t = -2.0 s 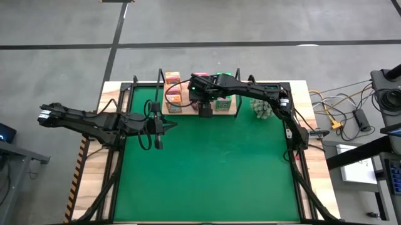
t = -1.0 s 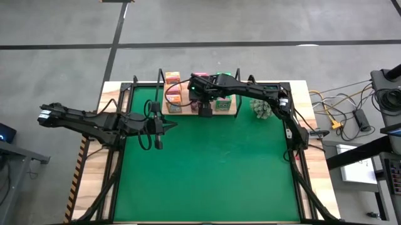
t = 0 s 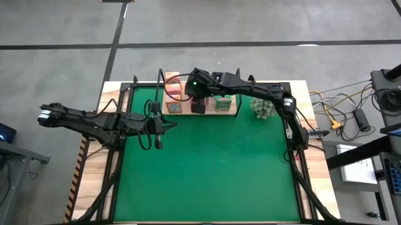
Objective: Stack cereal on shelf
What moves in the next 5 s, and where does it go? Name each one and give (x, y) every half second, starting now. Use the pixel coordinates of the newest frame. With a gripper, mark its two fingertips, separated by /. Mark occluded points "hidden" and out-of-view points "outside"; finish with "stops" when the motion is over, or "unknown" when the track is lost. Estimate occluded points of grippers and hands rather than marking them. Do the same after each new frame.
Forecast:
robot's right gripper: (191, 96)/(191, 92) (193, 98)/(193, 98) (194, 99)/(194, 99) (195, 99)/(195, 99) (194, 96)/(194, 96) (196, 83)/(196, 83) (198, 75)/(198, 75) (197, 74)/(197, 74) (198, 76)/(198, 76) (199, 75)/(199, 75) (196, 87)/(196, 86)

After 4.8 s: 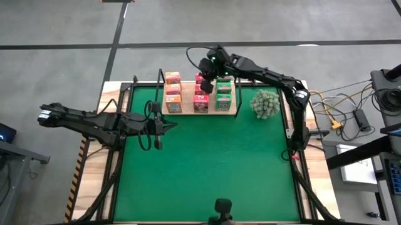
robot's right gripper: (199, 75)/(199, 75) (196, 99)/(196, 99) (200, 101)/(200, 101) (200, 100)/(200, 100) (199, 99)/(199, 99) (203, 102)/(203, 102) (207, 107)/(207, 106) (206, 105)/(206, 105) (208, 104)/(208, 104) (207, 105)/(207, 105) (203, 111)/(203, 111)

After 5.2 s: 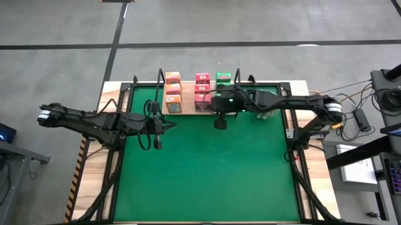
robot's left gripper: (176, 123)/(176, 123) (182, 115)/(182, 115) (188, 92)/(188, 92) (196, 79)/(196, 79) (200, 81)/(200, 81) (197, 79)/(197, 79) (198, 79)/(198, 79) (197, 78)/(197, 78) (194, 75)/(194, 75) (185, 86)/(185, 86) (176, 87)/(176, 87)
robot's right gripper: (205, 108)/(205, 108) (214, 110)/(214, 110) (219, 112)/(219, 112) (219, 113)/(219, 113) (220, 113)/(220, 113) (220, 113)/(220, 113) (220, 113)/(220, 113) (220, 113)/(220, 113) (219, 102)/(219, 102) (211, 82)/(211, 82) (209, 73)/(209, 73)

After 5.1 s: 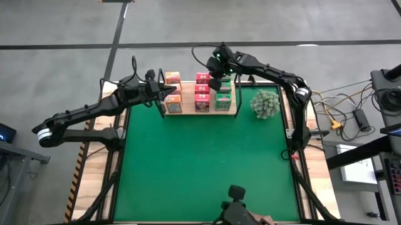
robot's left gripper: (176, 87)/(176, 87) (177, 88)/(177, 88) (177, 87)/(177, 87) (177, 87)/(177, 87) (177, 101)/(177, 101) (164, 125)/(164, 125) (156, 128)/(156, 128) (156, 133)/(156, 133) (159, 126)/(159, 126) stops
robot's right gripper: (209, 74)/(209, 74) (209, 74)/(209, 74) (208, 74)/(208, 74) (208, 75)/(208, 75) (207, 88)/(207, 88) (220, 123)/(220, 123) (241, 135)/(241, 135) (253, 135)/(253, 135) (254, 129)/(254, 129) stops

